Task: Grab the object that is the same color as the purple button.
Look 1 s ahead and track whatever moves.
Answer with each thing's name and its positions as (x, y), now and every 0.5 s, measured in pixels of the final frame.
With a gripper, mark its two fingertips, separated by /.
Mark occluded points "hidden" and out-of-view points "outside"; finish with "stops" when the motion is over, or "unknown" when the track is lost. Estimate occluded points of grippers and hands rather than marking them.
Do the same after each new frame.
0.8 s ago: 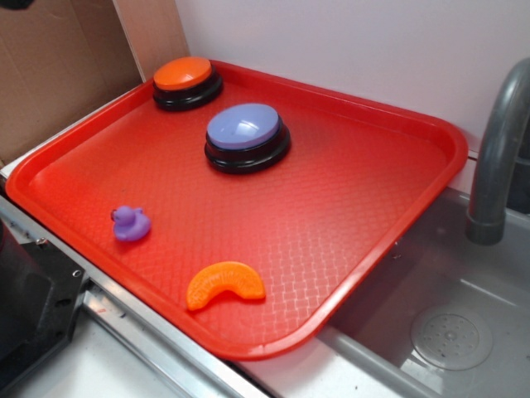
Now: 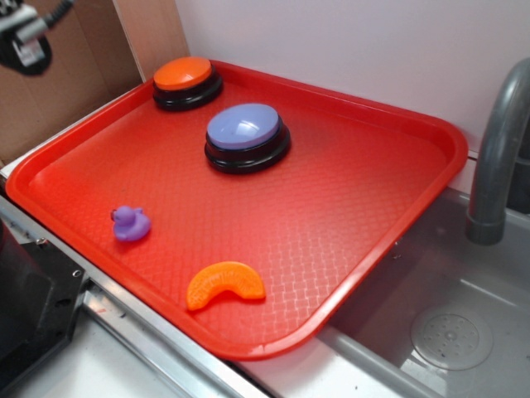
robot's right gripper: (0, 47)/(39, 63) (78, 166)/(114, 187) (113, 223)/(147, 242)

